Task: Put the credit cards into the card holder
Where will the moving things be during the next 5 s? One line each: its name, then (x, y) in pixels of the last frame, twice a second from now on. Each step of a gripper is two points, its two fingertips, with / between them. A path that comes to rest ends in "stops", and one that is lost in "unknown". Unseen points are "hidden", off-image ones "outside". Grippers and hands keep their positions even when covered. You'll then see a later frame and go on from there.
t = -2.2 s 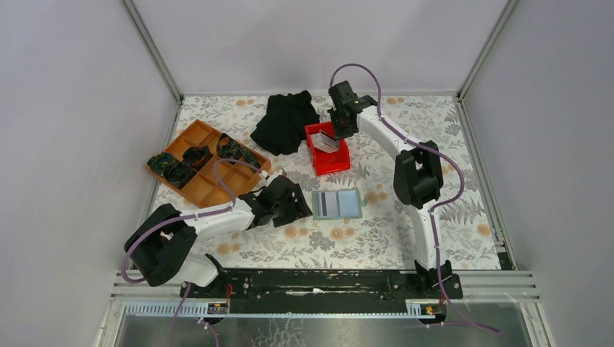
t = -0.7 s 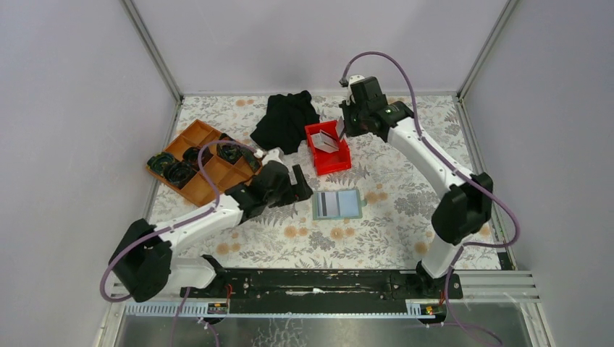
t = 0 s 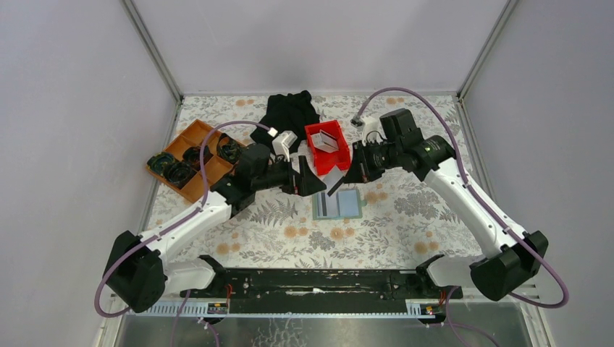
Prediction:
grey credit card with black stripe: (333, 180) (323, 199) (318, 197) (314, 196) (314, 195) (324, 198) (331, 202) stops
robot's left gripper: (310, 181)/(326, 185) (313, 180)/(323, 185) (315, 190)/(319, 193) (314, 193)/(314, 193) (311, 190)/(311, 190) (327, 198)/(327, 198) (334, 197)/(334, 197) stops
robot's right gripper: (345, 180)/(345, 180) (336, 194)/(336, 194) (329, 191)/(329, 191) (327, 190)/(327, 190) (335, 185)/(341, 184) (359, 191)/(359, 191) (360, 195)/(360, 195) (360, 198)/(360, 198) stops

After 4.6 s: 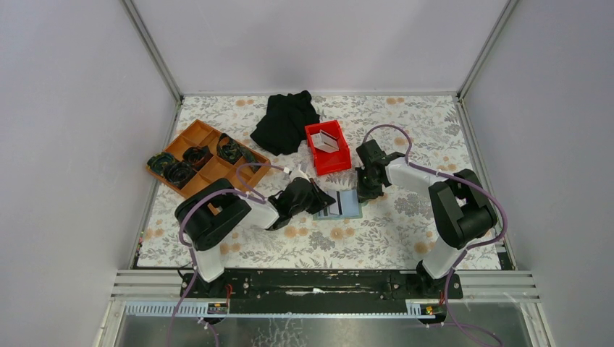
robot's left gripper: (334, 199)/(334, 199) (334, 199)/(334, 199) (335, 202)/(335, 202) (339, 205)/(342, 204) (336, 207)/(348, 203) (328, 208)/(343, 203) (322, 207)/(328, 205) (325, 206)/(325, 206) (329, 205)/(329, 205) stops

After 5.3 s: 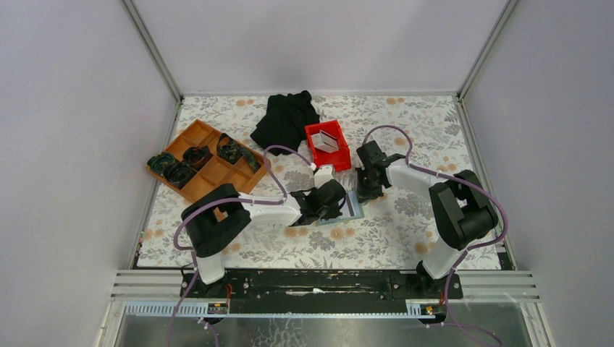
green folding card holder: (340, 208) (340, 208) (340, 208) (339, 207) (337, 206) (336, 205) (333, 204) (331, 203) stops
robot's left gripper: (337, 208)/(337, 208) (341, 203)/(341, 203) (319, 188)/(331, 185) (292, 220)/(308, 216) (300, 220)/(317, 216) (313, 214)/(330, 211) stops
robot's right gripper: (360, 201)/(360, 201) (360, 201)/(360, 201) (359, 199)/(364, 199) (357, 196)/(366, 197) (359, 215)/(373, 217) (351, 210)/(365, 212) (342, 205)/(355, 209) (341, 206)/(351, 209) (339, 201)/(349, 205) (334, 199)/(344, 203) (337, 205)/(345, 207)

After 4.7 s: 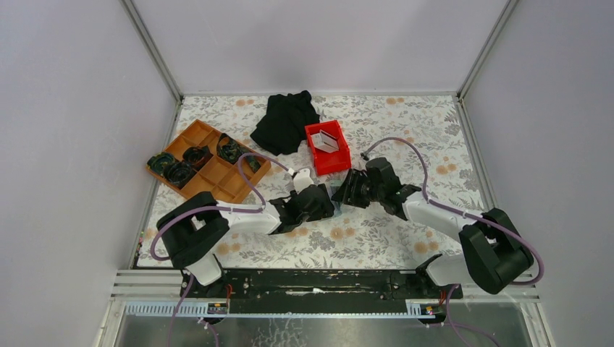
green folding card holder: (327, 202) (327, 201) (326, 202) (323, 202) (316, 201) (314, 200) (314, 199) (321, 203) (338, 219) (346, 225) (345, 224)
robot's left gripper: (316, 211)/(333, 208) (315, 212)/(332, 208) (314, 213)/(330, 209) (300, 220)/(316, 216) (288, 223)/(305, 218) (283, 221)/(300, 215) (282, 217)/(301, 211) (276, 209)/(295, 201) (276, 212)/(296, 204) (300, 216)/(318, 211) (308, 217)/(325, 213)
robot's right gripper: (332, 198)/(341, 200) (337, 208)/(346, 209) (331, 205)/(342, 205) (320, 200)/(332, 200) (308, 202)/(321, 201) (301, 202)/(314, 200) (298, 200)/(311, 197) (303, 205)/(316, 202) (326, 227)/(339, 222) (330, 229)/(345, 225) (332, 220)/(349, 218)

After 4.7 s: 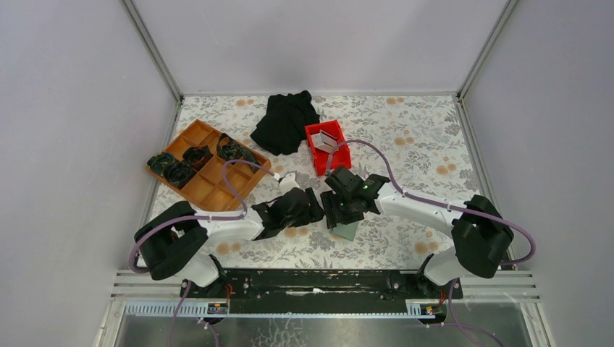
green folding card holder: (346, 225) (344, 223) (345, 221) (346, 220) (347, 220) (347, 213) (346, 204) (346, 195) (348, 191) (339, 209) (330, 215)
robot's left gripper: (306, 217)/(324, 212) (308, 219)/(325, 215) (316, 210)/(333, 208) (325, 220)/(340, 221) (322, 223)/(336, 224) (322, 222)/(335, 223) (322, 222)/(334, 223) (306, 219)/(324, 220) (290, 210)/(310, 207) (259, 218)/(278, 212) (243, 223)/(262, 214)
robot's right gripper: (328, 226)/(344, 222) (342, 221)/(360, 222) (347, 230)/(365, 235) (348, 222)/(365, 229) (346, 223)/(362, 230) (342, 220)/(356, 228) (341, 219)/(347, 223) (345, 209)/(345, 209) (353, 194)/(354, 194) (346, 207)/(346, 207) (324, 219)/(335, 213)

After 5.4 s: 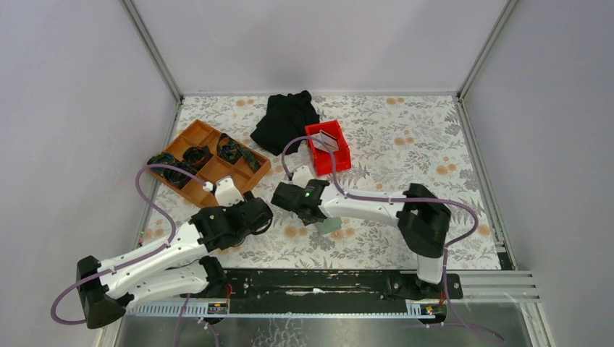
robot's left gripper: (241, 224)/(260, 215) (259, 223)/(277, 216) (294, 217)/(310, 214) (300, 218)/(317, 215) (300, 217)/(311, 215) (307, 205)/(307, 205) (311, 206)/(311, 206) (314, 205)/(314, 205) (317, 204)/(317, 204) stops
robot's right gripper: (314, 215)/(328, 208) (320, 211)/(336, 205) (338, 208)/(348, 205) (336, 207)/(345, 205) (338, 206)/(343, 205) (337, 208)/(340, 208) (336, 207)/(338, 206) stops

